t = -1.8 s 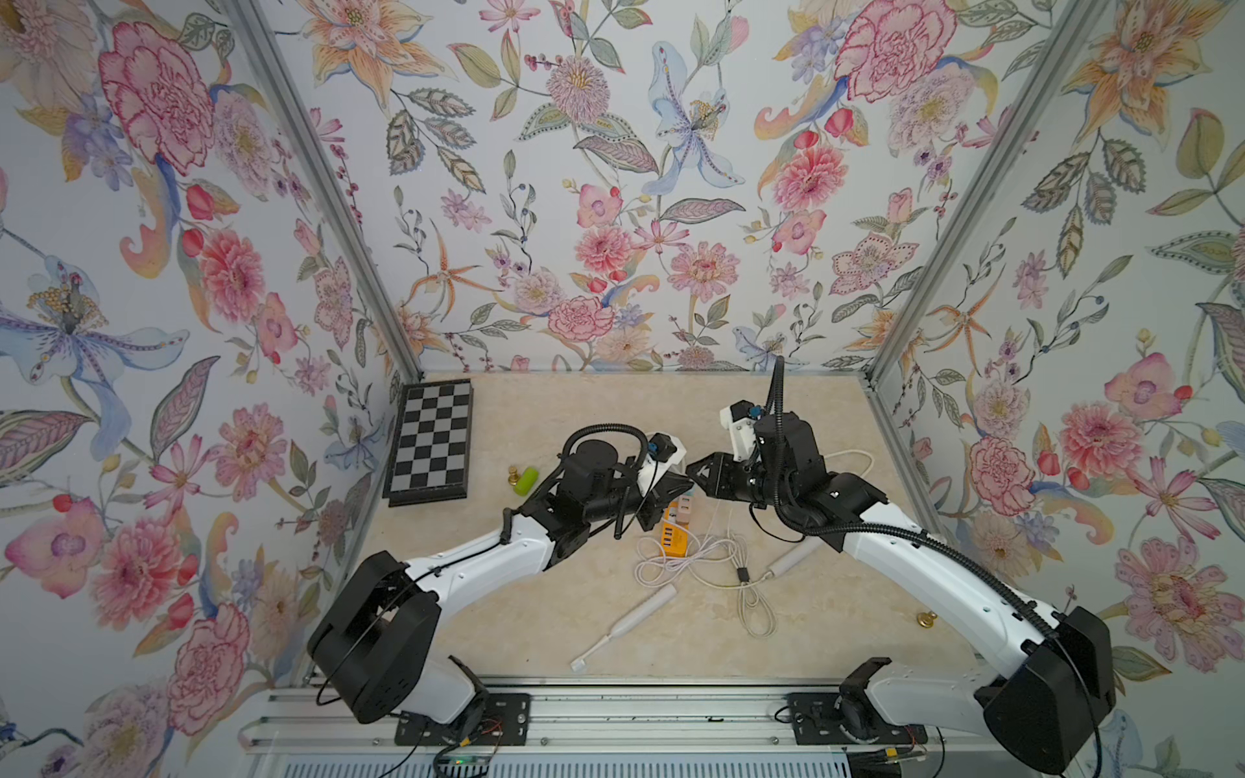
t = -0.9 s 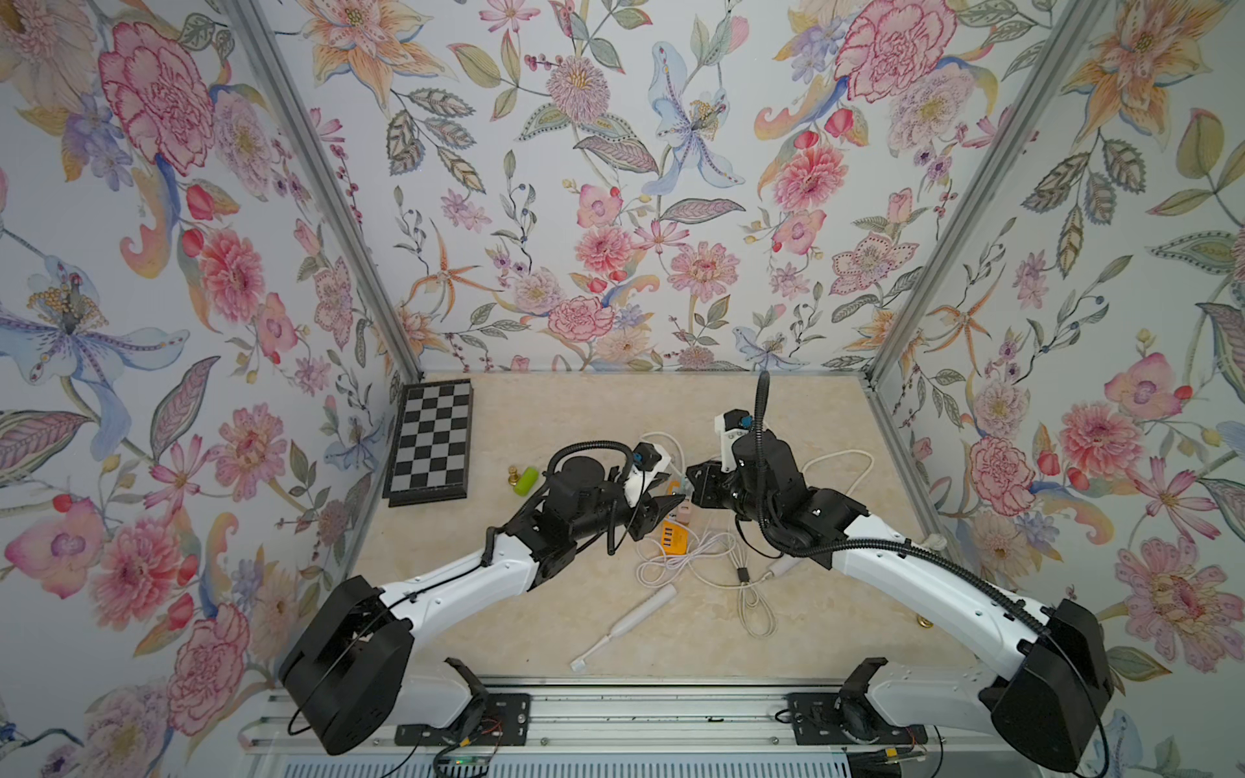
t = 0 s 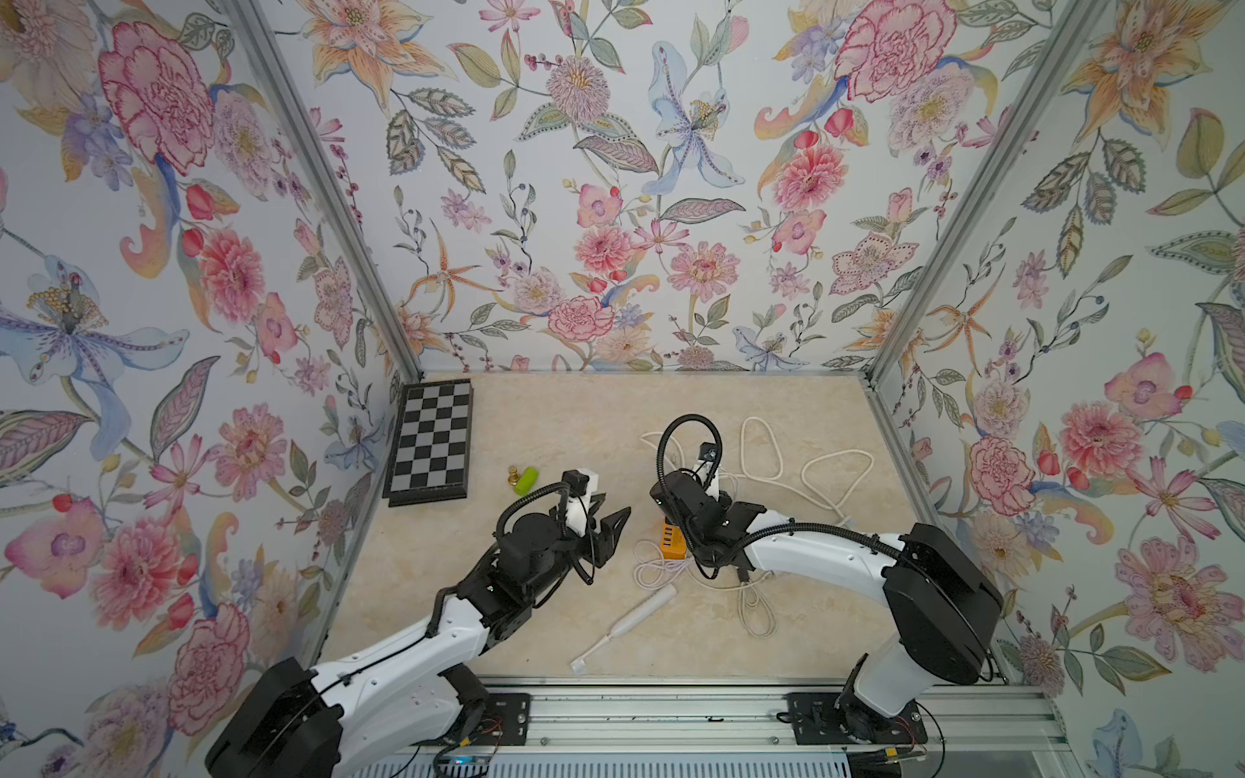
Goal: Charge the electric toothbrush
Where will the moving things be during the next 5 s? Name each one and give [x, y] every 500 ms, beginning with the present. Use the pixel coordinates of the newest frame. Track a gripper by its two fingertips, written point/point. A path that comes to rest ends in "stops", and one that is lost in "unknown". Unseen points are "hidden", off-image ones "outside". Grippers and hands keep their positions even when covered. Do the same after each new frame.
robot's right gripper: [692, 490]/[693, 490] [687, 486]/[688, 487] [688, 491]/[689, 491] [686, 493]/[688, 493] [685, 498]/[688, 499] [669, 490]/[690, 495] [655, 495]/[693, 503] [686, 529]/[709, 528] [679, 534]/[694, 530] [676, 532]/[682, 530] [671, 533]/[672, 532]

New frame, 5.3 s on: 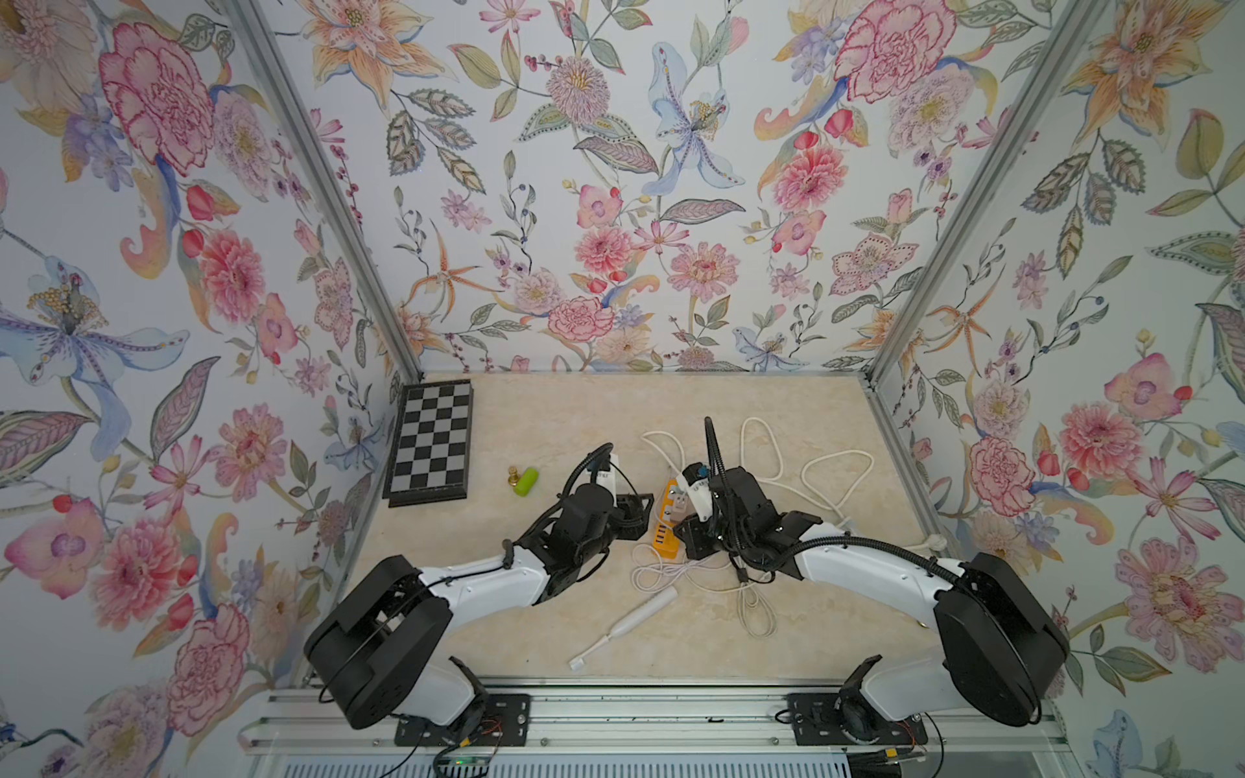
pale pink charging cable: [667, 572] [667, 568] [667, 566] [667, 566] [667, 565] [664, 556] [665, 533] [670, 514] stops
robot's left gripper: [630, 497]/[653, 497] [648, 512]/[661, 508] [655, 506]/[663, 503] [659, 505]/[661, 504] [663, 500]/[664, 500] [654, 486]/[655, 485] [651, 464]/[652, 464] [653, 470]/[654, 470] [661, 465]/[662, 465] stops
robot's right gripper: [673, 531]/[675, 530] [682, 521]/[686, 520] [685, 519]/[689, 518] [687, 517]/[690, 516] [688, 515]/[691, 514] [685, 506]/[699, 504] [670, 439]/[692, 456] [683, 420]/[696, 435] [684, 421]/[692, 430] [687, 418]/[692, 424] [691, 416]/[692, 418]

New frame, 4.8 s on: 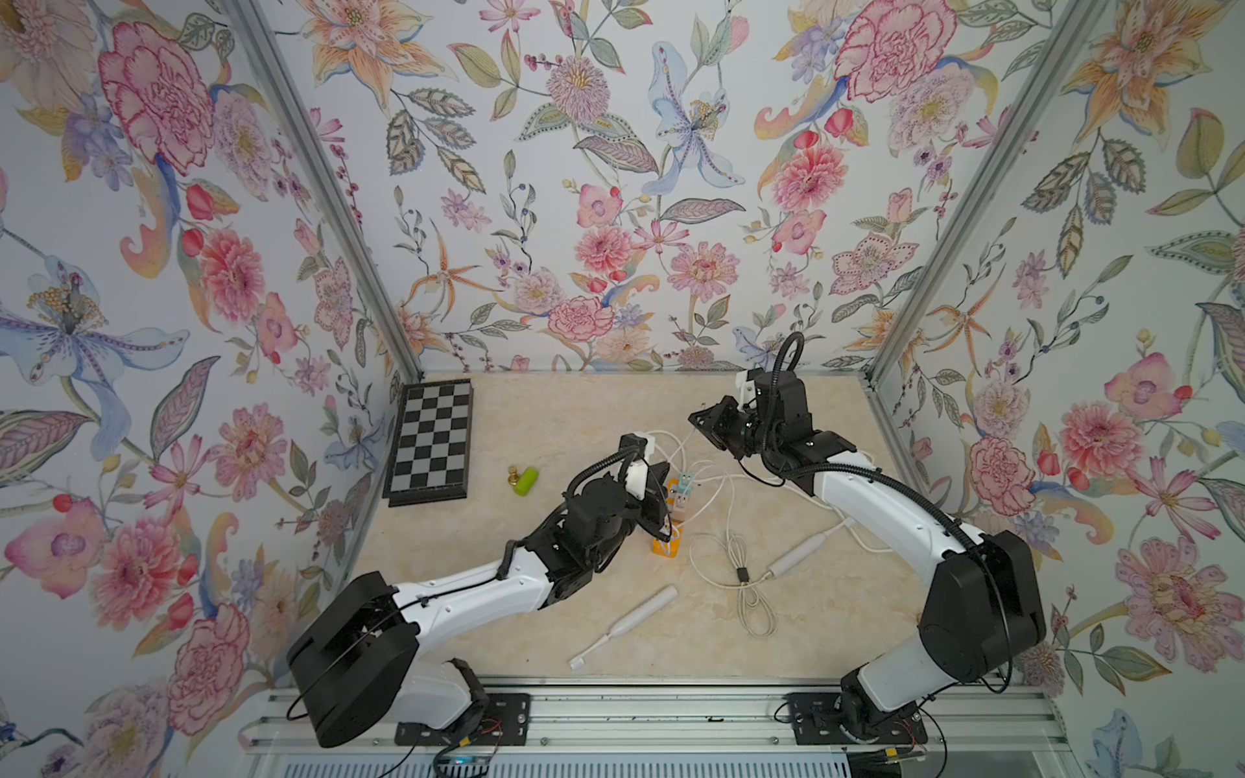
white electric toothbrush: [626, 624] [626, 624] hidden hidden hidden hidden [598, 571] [595, 567] [596, 562] [601, 551] [603, 547]
robot's left gripper: [668, 466]/[669, 467] [650, 473]/[672, 476] [647, 596]/[670, 578] [653, 627]/[679, 601] [632, 626]/[660, 599] [606, 616]/[634, 584] [572, 604]/[597, 566] [554, 579]/[569, 556] [547, 548]/[566, 533] [584, 569]/[612, 545] [618, 549]/[640, 527]
robot's right gripper: [690, 417]/[692, 419] [697, 405]/[698, 406] [698, 427]/[700, 427] [703, 432]/[704, 432] [709, 431]/[711, 431] [712, 430]/[713, 430] [711, 429]/[712, 429] [712, 426]/[714, 426] [702, 427]/[703, 427] [694, 439]/[696, 439] [704, 441]/[705, 441]

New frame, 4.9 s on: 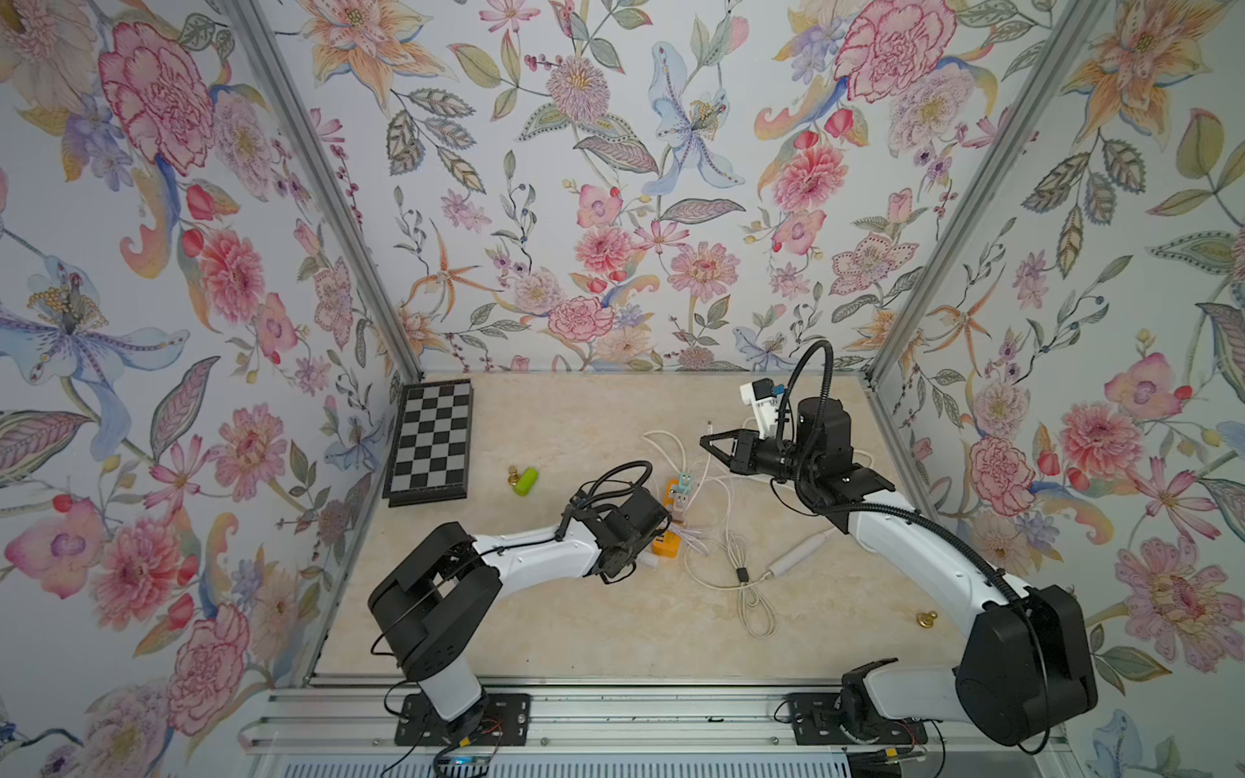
white electric toothbrush: [603, 547] hidden hidden [558, 428] [557, 399] [560, 407] stops
pale pink charging cable: [673, 515] [673, 515] [673, 515] [668, 521] [648, 550] [642, 550] [636, 551] stops
robot's left gripper: [615, 552]/[638, 529] [621, 553]/[638, 537] [618, 555]/[627, 547] [577, 470]/[587, 463] [572, 431]/[582, 425] [576, 436]/[585, 429] stops
robot's right gripper: [701, 441]/[703, 441] [715, 434]/[716, 434] [714, 433]/[715, 434] [673, 472]/[674, 472] [618, 516]/[619, 516] [600, 489]/[601, 489] stops

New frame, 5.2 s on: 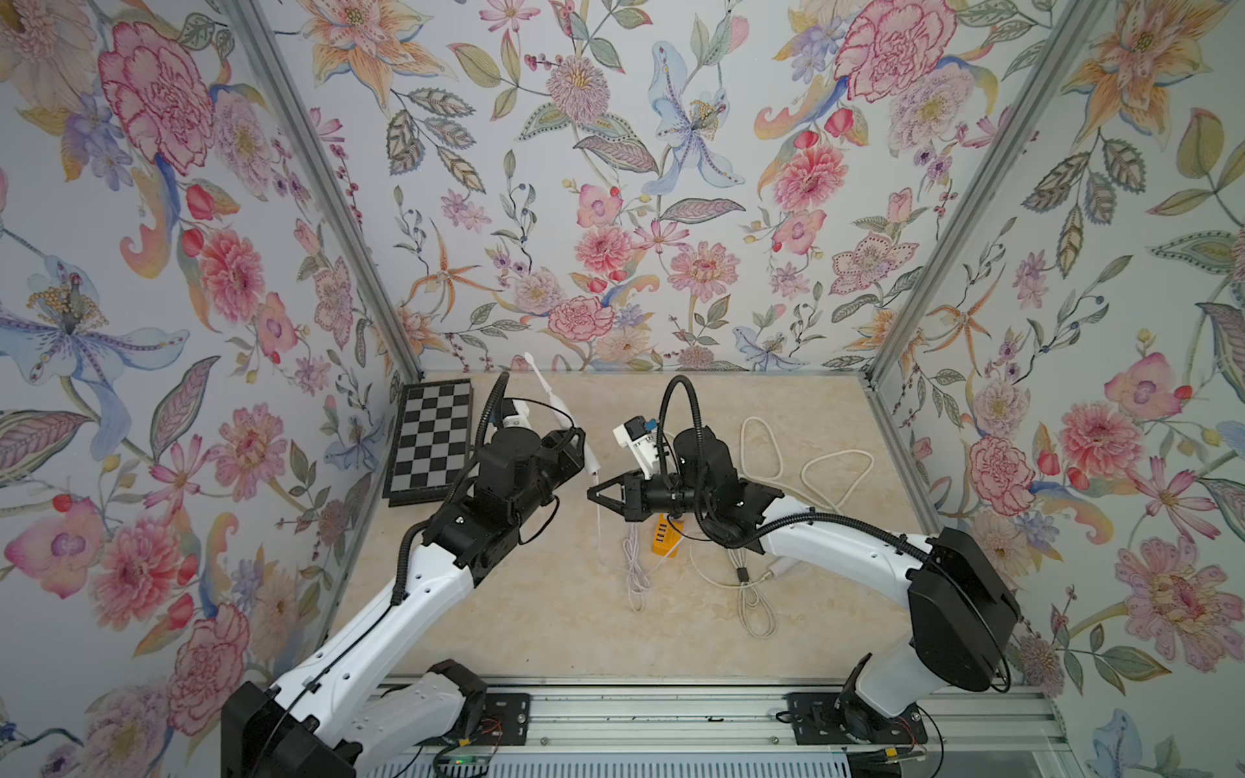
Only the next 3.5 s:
white electric toothbrush: [564, 414] [574, 414] [586, 412] [575, 464] [566, 506] stops
robot's left gripper: [575, 440]/[584, 433] [584, 443]/[593, 439] [593, 443]/[603, 439] [575, 463]/[585, 459] [565, 521]/[587, 516] [477, 450]/[528, 437] [435, 499]/[485, 488] [426, 485]/[478, 475]
robot's right gripper: [589, 493]/[590, 493] [594, 495]/[596, 494] [600, 494]/[601, 493] [642, 504]/[656, 495] [752, 461]/[780, 471] [840, 486]/[889, 514] [821, 490]/[870, 506] [800, 482]/[849, 487]

